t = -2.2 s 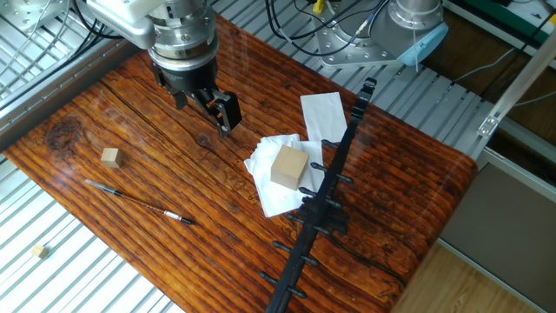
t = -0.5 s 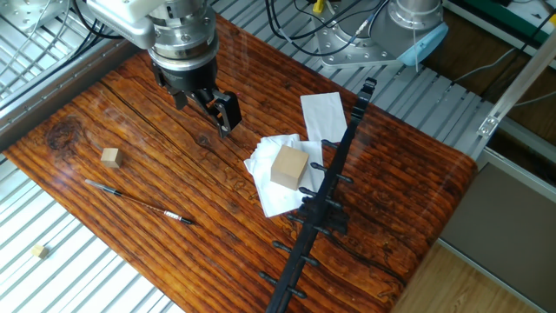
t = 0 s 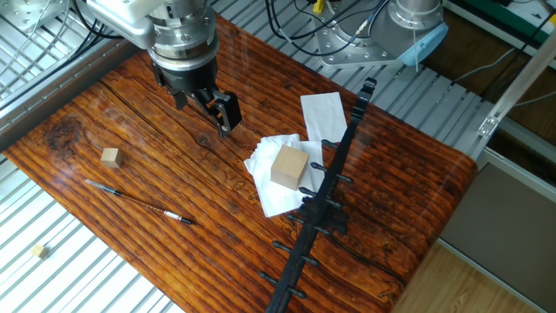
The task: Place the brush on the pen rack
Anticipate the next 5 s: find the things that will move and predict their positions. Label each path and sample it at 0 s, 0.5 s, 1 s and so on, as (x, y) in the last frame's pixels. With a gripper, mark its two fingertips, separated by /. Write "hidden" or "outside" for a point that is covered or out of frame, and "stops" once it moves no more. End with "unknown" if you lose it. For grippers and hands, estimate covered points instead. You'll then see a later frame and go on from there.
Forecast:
gripper: (222, 129)/(184, 104) (222, 129)/(184, 104) (202, 121)/(201, 121) (195, 123)/(195, 122) (184, 119)/(183, 119) (153, 118)/(152, 118) (141, 126)/(140, 126) (152, 117)/(152, 117) (157, 113)/(157, 114) (155, 116)/(155, 117) (155, 121)/(154, 121)

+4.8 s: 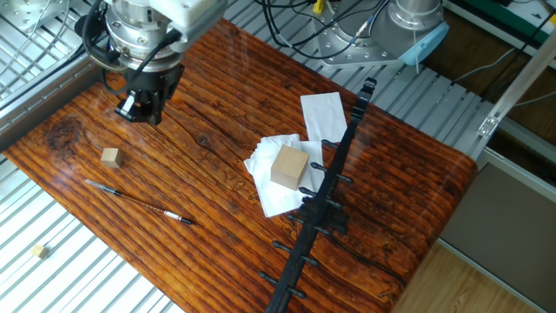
gripper: (155, 118)/(154, 118) (152, 122)/(152, 122) (150, 122)/(150, 123) (157, 129)/(157, 130) (166, 133)/(166, 133) (167, 138)/(166, 139) (162, 136)/(161, 136) (157, 136)/(156, 136) (160, 136)/(160, 137) (166, 132)/(166, 132) (171, 131)/(170, 131)

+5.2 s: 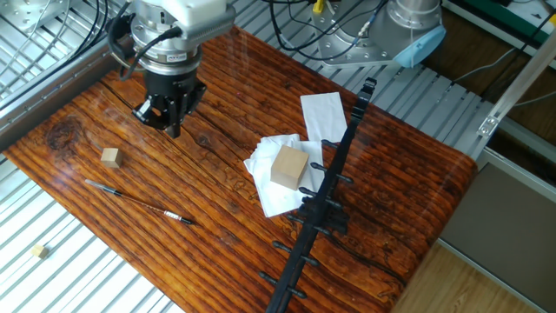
gripper: (174, 131)/(173, 132) (167, 142)/(166, 142) (145, 158)/(145, 159) (138, 172)/(138, 173) (141, 176)/(140, 176) (141, 173)/(140, 174) (141, 172)/(140, 172) (136, 162)/(136, 163) (138, 164)/(137, 164) (138, 175)/(136, 177) (140, 184)/(134, 190)

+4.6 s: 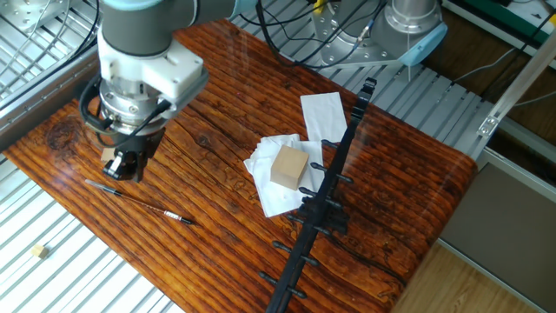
gripper: (138, 175)/(136, 178) (141, 184)/(134, 190) (148, 193)/(140, 202) (152, 198)/(143, 208) (159, 196)/(148, 208) (162, 201)/(151, 213) (162, 205)/(151, 216) (163, 204)/(152, 215) (164, 203)/(154, 214) (162, 206)/(157, 211) (152, 206)/(151, 207)

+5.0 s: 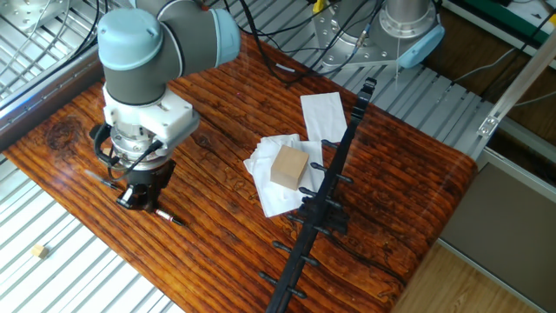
brush pen with black ends: (135, 198) (136, 205) (137, 212) (145, 217) (163, 217) (177, 215) (189, 213) (211, 199) (218, 192) (216, 190) (211, 189)
gripper: (152, 207)/(152, 207) (138, 212)/(138, 213) (145, 222)/(144, 222) (151, 226)/(150, 226) (168, 228)/(167, 228) (183, 226)/(183, 226) (196, 224)/(195, 224) (209, 213)/(208, 213) (234, 200)/(234, 200) (230, 199)/(229, 199) (219, 197)/(219, 197)

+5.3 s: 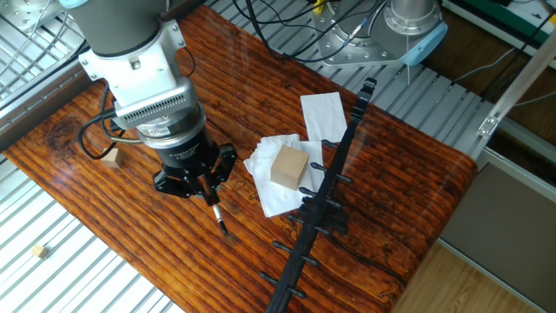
brush pen with black ends: (207, 189) (199, 201) (197, 210) (202, 214) (206, 211) (211, 200) (215, 185) (223, 172) (232, 165) (240, 162) (246, 160)
gripper: (215, 197)/(215, 197) (206, 212)/(205, 212) (206, 221)/(205, 222) (209, 225)/(209, 225) (217, 222)/(216, 222) (218, 207)/(217, 208) (223, 194)/(222, 194) (232, 177)/(232, 177) (239, 174)/(238, 174) (249, 171)/(248, 171) (254, 170)/(253, 170)

